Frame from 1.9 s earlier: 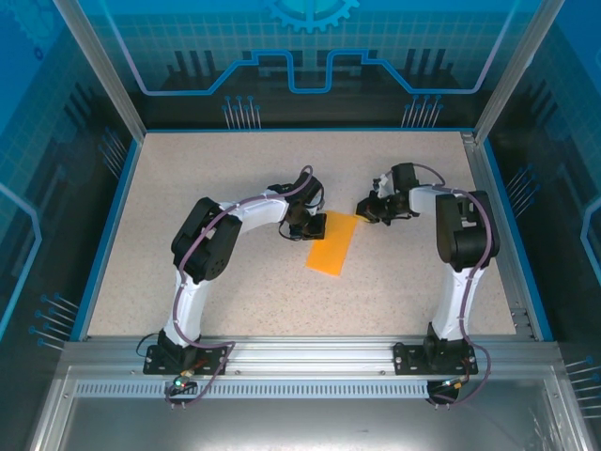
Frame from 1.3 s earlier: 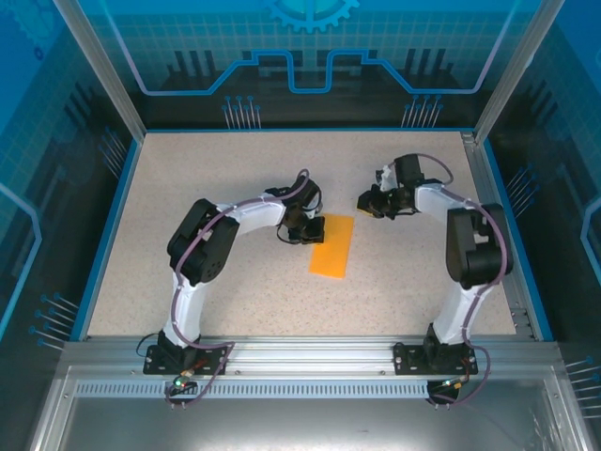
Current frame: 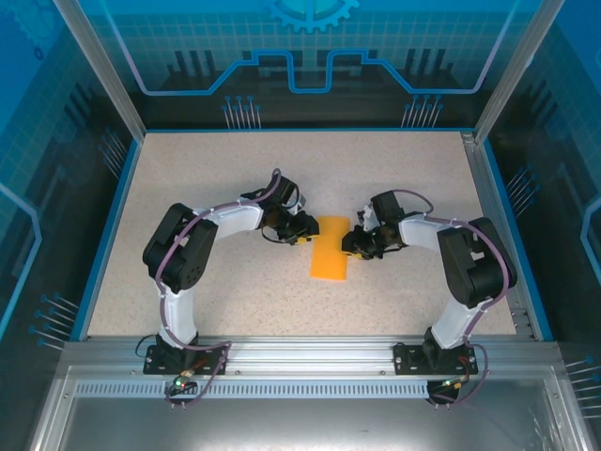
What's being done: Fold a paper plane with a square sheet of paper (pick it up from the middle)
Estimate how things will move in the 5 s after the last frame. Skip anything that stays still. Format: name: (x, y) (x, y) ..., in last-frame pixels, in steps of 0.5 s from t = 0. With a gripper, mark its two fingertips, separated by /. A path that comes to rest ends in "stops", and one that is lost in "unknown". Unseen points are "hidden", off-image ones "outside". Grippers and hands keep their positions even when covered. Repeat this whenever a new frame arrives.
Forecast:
robot's left gripper: (310, 240)/(317, 236) (308, 244)/(319, 238) (310, 258)/(321, 252) (312, 259)/(322, 253) (311, 261)/(322, 255) (314, 259)/(323, 254) (317, 251)/(325, 245) (319, 245)/(324, 241) (323, 240)/(325, 239) stops
robot's right gripper: (342, 250)/(348, 253) (342, 252)/(348, 254) (342, 252)/(348, 254) (342, 252)/(348, 254) (342, 252)/(348, 254) (342, 252)/(348, 254) (342, 252)/(348, 254) (342, 251)/(348, 254) (344, 241)/(355, 244) (316, 269)/(333, 260) (319, 264)/(331, 257)

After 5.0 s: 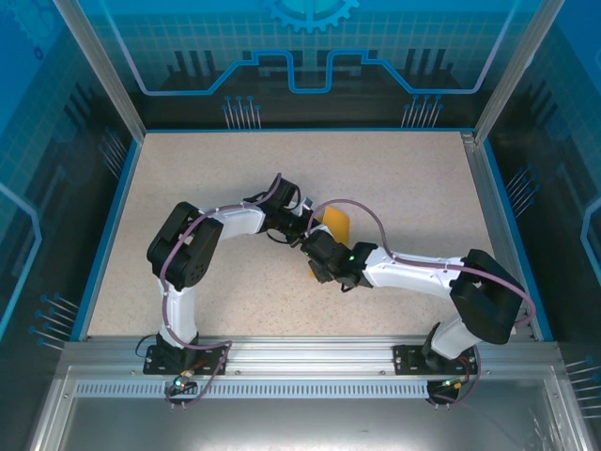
robot's left gripper: (324, 240)/(325, 239) (324, 240)/(325, 239) (312, 242)/(326, 233) (311, 254)/(317, 251) (316, 273)/(319, 271) (307, 270)/(311, 269) stops
robot's right gripper: (319, 264)/(331, 257) (325, 260)/(330, 258) (331, 258)/(331, 258) (336, 255)/(336, 255) (336, 257)/(337, 257) (332, 260)/(333, 259) (329, 256)/(330, 255) (331, 253)/(332, 253) stops

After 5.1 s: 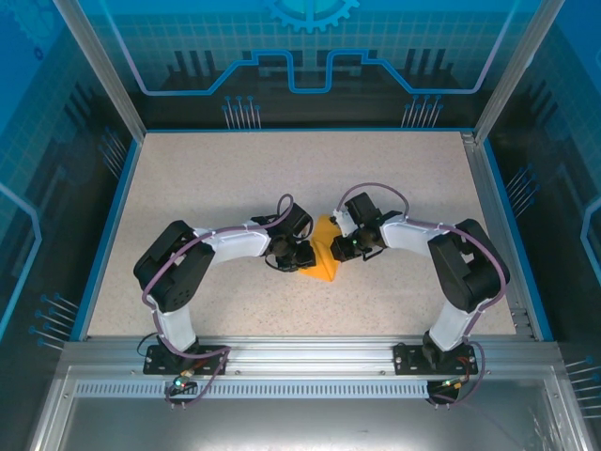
robot's left gripper: (306, 267)/(311, 266) (306, 268)/(311, 267) (306, 268)/(311, 267) (306, 268)/(311, 267) (310, 253)/(310, 253) (319, 245)/(319, 245) (323, 247)/(323, 247) (321, 254)/(321, 254) stops
robot's right gripper: (334, 254)/(336, 254) (335, 255)/(336, 255) (335, 254)/(336, 253) (335, 254)/(337, 254) (334, 253)/(336, 253) (334, 254)/(336, 253) (334, 254)/(336, 253) (334, 254)/(337, 253) (338, 241)/(349, 240) (320, 267)/(321, 267) (321, 265)/(321, 265)

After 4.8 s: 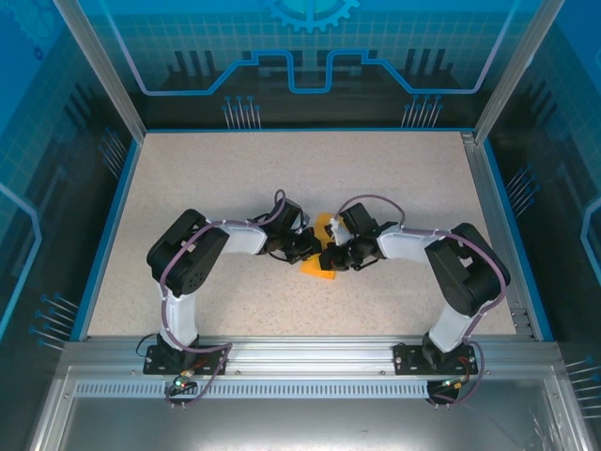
robot's right gripper: (320, 267)/(321, 267) (326, 266)/(327, 266) (325, 263)/(326, 263) (325, 269)/(326, 269) (324, 267)/(326, 267) (329, 274)/(330, 274) (329, 273)/(331, 273) (330, 277)/(331, 277) (332, 280)/(334, 280) (336, 263)/(338, 263) (341, 257)/(343, 257)

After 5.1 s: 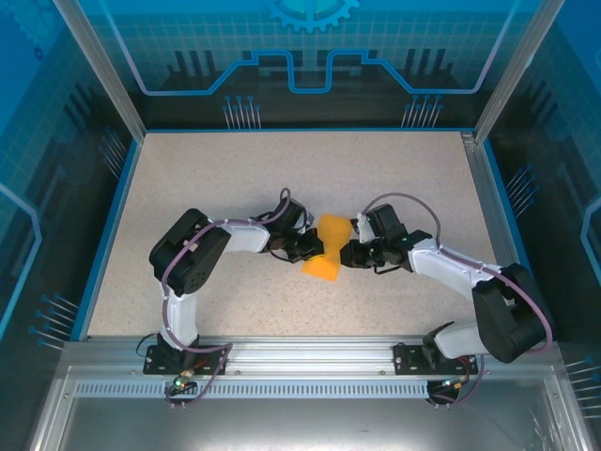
robot's left gripper: (323, 255)/(323, 255) (323, 254)/(323, 254) (323, 254)/(323, 254) (323, 254)/(323, 254) (319, 247)/(319, 247) (314, 239)/(314, 239) (321, 238)/(321, 238) (322, 253)/(322, 253) (317, 248)/(317, 248) (310, 237)/(310, 237) (318, 233)/(318, 233)
robot's right gripper: (341, 259)/(343, 259) (337, 266)/(339, 267) (325, 269)/(326, 269) stops

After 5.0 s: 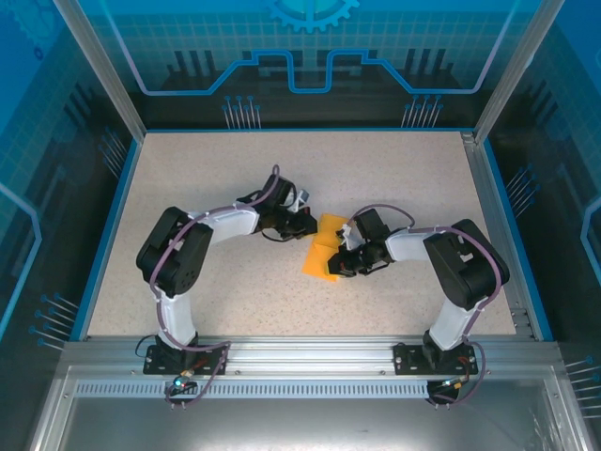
robot's left gripper: (318, 233)/(318, 233) (323, 251)/(323, 251) stops
robot's right gripper: (328, 273)/(328, 273) (330, 271)/(331, 272) (325, 267)/(326, 268) (329, 273)/(330, 273) (337, 280)/(338, 281) (346, 258)/(354, 262) (340, 256)/(348, 261) (339, 256)/(346, 261) stops

